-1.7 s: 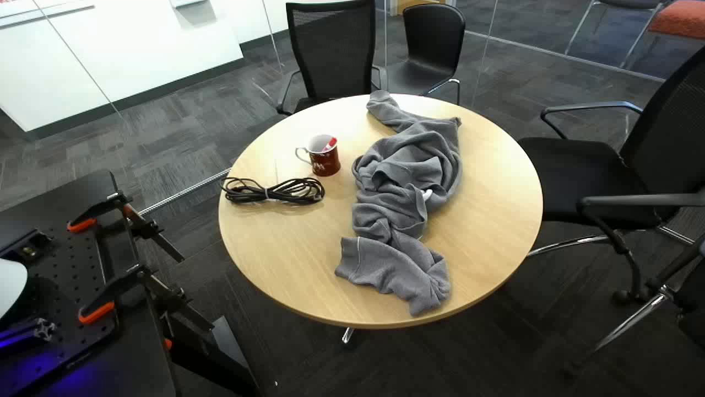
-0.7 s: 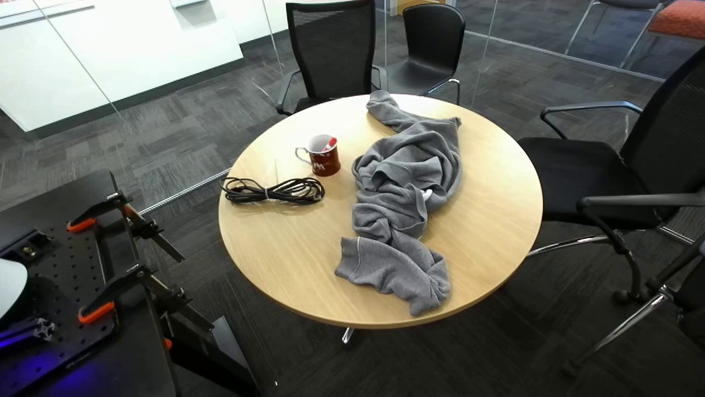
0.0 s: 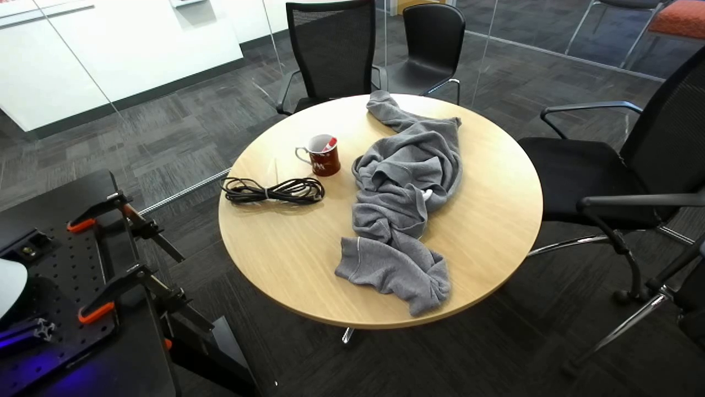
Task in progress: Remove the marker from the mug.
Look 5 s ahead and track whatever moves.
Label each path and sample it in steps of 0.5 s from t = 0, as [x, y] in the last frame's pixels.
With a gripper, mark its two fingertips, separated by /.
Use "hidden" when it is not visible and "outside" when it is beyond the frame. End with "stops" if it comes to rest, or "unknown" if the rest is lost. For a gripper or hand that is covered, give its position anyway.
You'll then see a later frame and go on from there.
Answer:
gripper: outside [241, 32]/[237, 11] [271, 56]/[266, 36] [278, 74]/[274, 56] [275, 93]/[274, 77] [275, 95]/[275, 79] [288, 104]/[286, 87] [302, 122]/[298, 105] [312, 134]/[307, 117] [322, 138]/[315, 121] [324, 142]/[319, 126]

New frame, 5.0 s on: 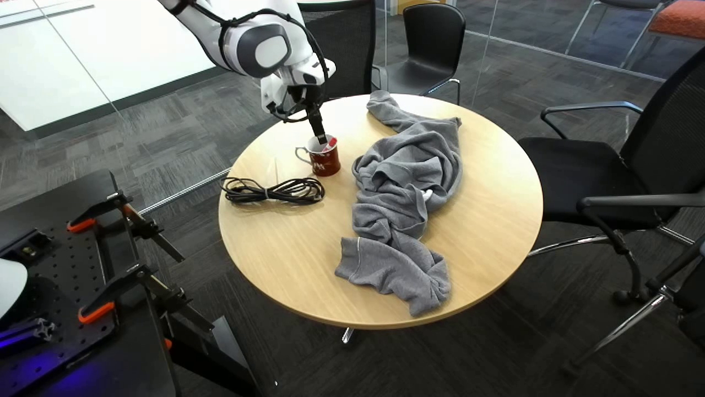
red and white marker: [325, 154] [325, 154] [325, 154] [325, 154] [325, 154] [324, 151] [319, 144] [318, 133] [318, 119] [308, 123] [293, 134]
gripper: [324, 142]/[319, 126] [325, 146]/[321, 132] [328, 147]/[324, 135] [331, 145]/[328, 136] [333, 142]/[332, 138] [332, 139]/[331, 136] [327, 129]/[326, 126] [324, 116]/[324, 114] [321, 102]/[321, 99] [315, 92]/[315, 90] [300, 102]/[299, 101]

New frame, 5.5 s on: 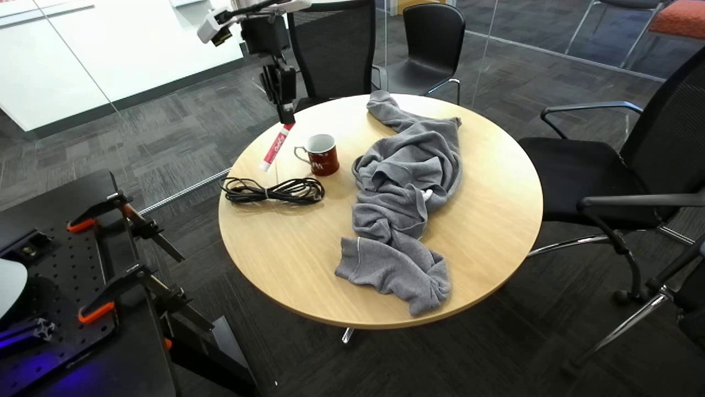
red and white marker: [278, 147] [290, 164] [301, 181] [308, 193] [310, 201] [312, 210] [316, 216] stops
gripper: [291, 122]/[288, 122] [301, 143]/[297, 142] [314, 160]/[309, 160] [323, 175]/[318, 175] [325, 184]/[319, 183] [324, 193]/[318, 193] [327, 198]/[322, 197] [336, 199]/[319, 196] [345, 187]/[318, 181] [347, 169]/[320, 164] [341, 148]/[316, 141]

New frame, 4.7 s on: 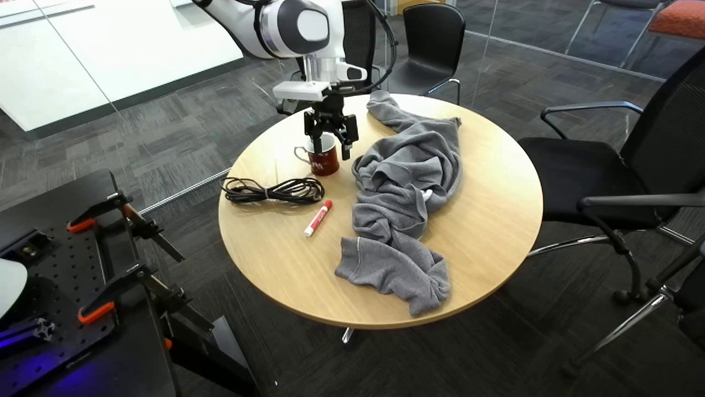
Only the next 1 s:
gripper: [346, 159]/[319, 154] [336, 139]/[312, 132] [325, 129]/[303, 121]

